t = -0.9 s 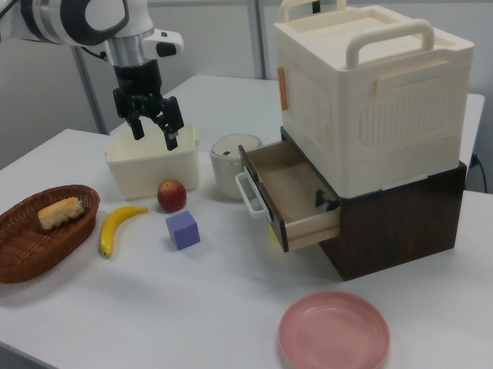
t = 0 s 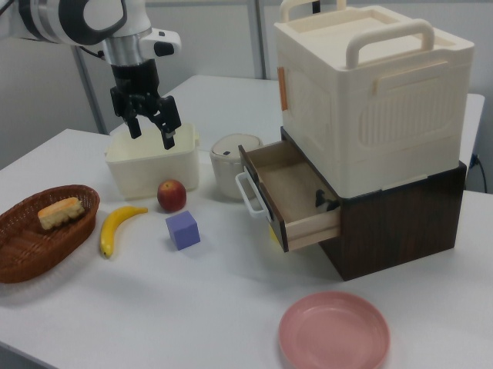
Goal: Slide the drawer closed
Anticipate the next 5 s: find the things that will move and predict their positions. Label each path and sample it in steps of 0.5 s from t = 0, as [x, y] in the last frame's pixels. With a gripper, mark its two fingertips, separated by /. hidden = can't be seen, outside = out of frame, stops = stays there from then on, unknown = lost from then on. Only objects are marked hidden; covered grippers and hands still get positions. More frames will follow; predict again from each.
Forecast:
wooden drawer with white handle: [291, 193] [291, 193] [291, 193] [291, 193] [291, 193] [293, 193] [295, 192] [298, 191] [303, 190] [307, 188] [311, 187]
gripper: [169, 147]/[138, 138] [159, 152]/[146, 147] [160, 165]/[159, 165] [201, 184]/[200, 184] [207, 197]/[207, 197] [217, 200]/[217, 199] [235, 202]/[235, 201] [248, 203]/[248, 203] [255, 199]/[255, 199] [266, 194]/[266, 194] [271, 193]/[271, 192]

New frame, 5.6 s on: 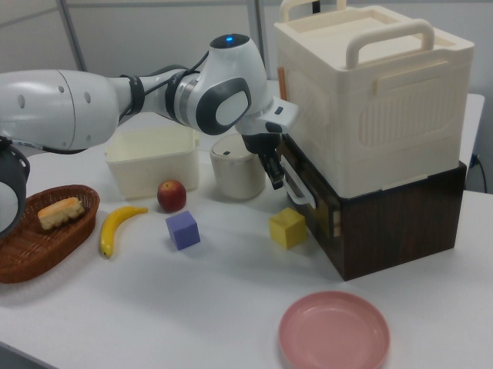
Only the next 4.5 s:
gripper: [278, 187]/[278, 187] [280, 187]/[279, 186] [283, 181]/[283, 181] [286, 176]/[286, 176] [285, 176]/[285, 176] [231, 172]/[231, 172] [186, 145]/[185, 145] [192, 148]/[180, 146] [187, 142]/[155, 136] [194, 142]/[163, 130]

